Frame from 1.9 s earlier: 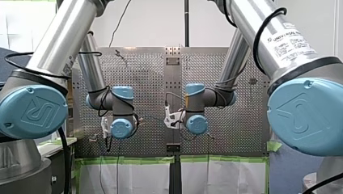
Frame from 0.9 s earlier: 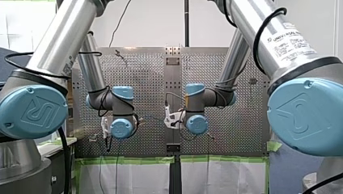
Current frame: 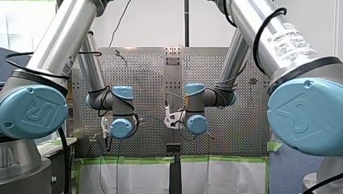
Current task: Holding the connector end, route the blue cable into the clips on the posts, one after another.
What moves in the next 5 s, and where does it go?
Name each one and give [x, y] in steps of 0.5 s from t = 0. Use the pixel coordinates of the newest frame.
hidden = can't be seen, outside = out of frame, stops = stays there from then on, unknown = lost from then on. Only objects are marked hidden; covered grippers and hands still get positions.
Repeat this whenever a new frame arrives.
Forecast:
blue cable: [118, 151] [118, 151] [118, 151] [117, 154] [115, 157] [113, 155] [113, 152] [117, 148] [113, 139] [109, 131] [107, 130]
robot's left gripper: [135, 118] [135, 118] [135, 118] [135, 122] [134, 127] [132, 122] [130, 126] [134, 121] [127, 112] [124, 94] [121, 72]
robot's right gripper: [183, 115] [183, 115] [183, 115] [182, 117] [180, 133] [180, 133] [180, 133] [182, 123] [172, 102] [169, 75] [165, 70]

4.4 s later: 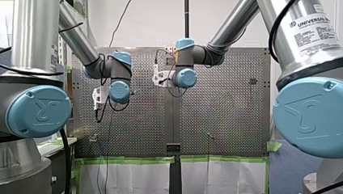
blue cable: [110, 131] [107, 130] [105, 129] [103, 128] [101, 128] [99, 129] [98, 128] [97, 128] [96, 128] [97, 128] [98, 129]
robot's left gripper: [125, 98] [121, 76] [116, 54] [109, 48] [109, 50] [108, 54] [108, 56] [107, 52] [109, 54] [107, 50] [109, 54]
robot's right gripper: [169, 80] [166, 71] [161, 61] [154, 53] [149, 56] [147, 61] [145, 56] stops

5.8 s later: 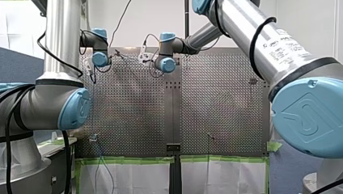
blue cable: [95, 132] [95, 132] [97, 131] [103, 131] [110, 132] [110, 131] [109, 130] [109, 130] [118, 129] [108, 130] [105, 129]
robot's left gripper: [108, 59] [108, 60] [109, 60] [108, 63] [107, 66] [106, 62] [110, 51] [113, 51] stops
robot's right gripper: [149, 60] [151, 60] [153, 60] [156, 61] [158, 62] stops

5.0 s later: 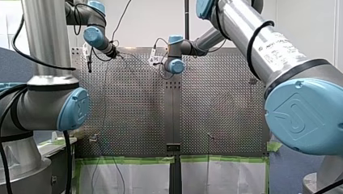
blue cable: [105, 129] [115, 129] [114, 129] [111, 129] [112, 129] [116, 129] [114, 128] stops
robot's left gripper: [115, 52] [117, 50] [122, 47] [126, 47] [128, 56] [129, 53] stops

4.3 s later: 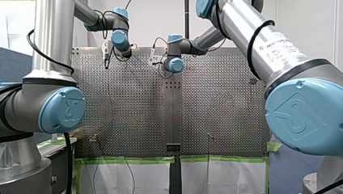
blue cable: [114, 128] [113, 127] [113, 127] [112, 124] [110, 120] [108, 117] [109, 109] [109, 102] [108, 99] [111, 96] [110, 95]
robot's left gripper: [129, 53] [129, 53] [130, 53] [138, 65] [148, 77] [150, 84] [156, 96] [164, 109] [169, 111] [174, 120] [176, 129]
robot's right gripper: [159, 64] [159, 64] [159, 64] [162, 75] [166, 82] [170, 93] [175, 103] [182, 111] [188, 119] [197, 129] [204, 132]

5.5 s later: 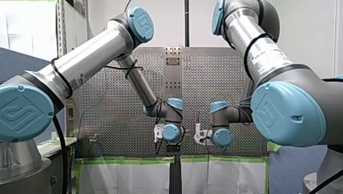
blue cable: [109, 94] [111, 94] [114, 94] [117, 94] [119, 94] [122, 94] [126, 95] [130, 95] [132, 96] [134, 97] [135, 98]
robot's left gripper: [182, 131] [192, 140] [192, 134] [197, 142] [197, 140] [197, 140] [200, 141] [203, 143] [203, 140] [204, 139] [208, 138]
robot's right gripper: [212, 138] [217, 140] [227, 140] [231, 138] [235, 136] [239, 141] [242, 140] [242, 141] [243, 146] [244, 146] [237, 144]

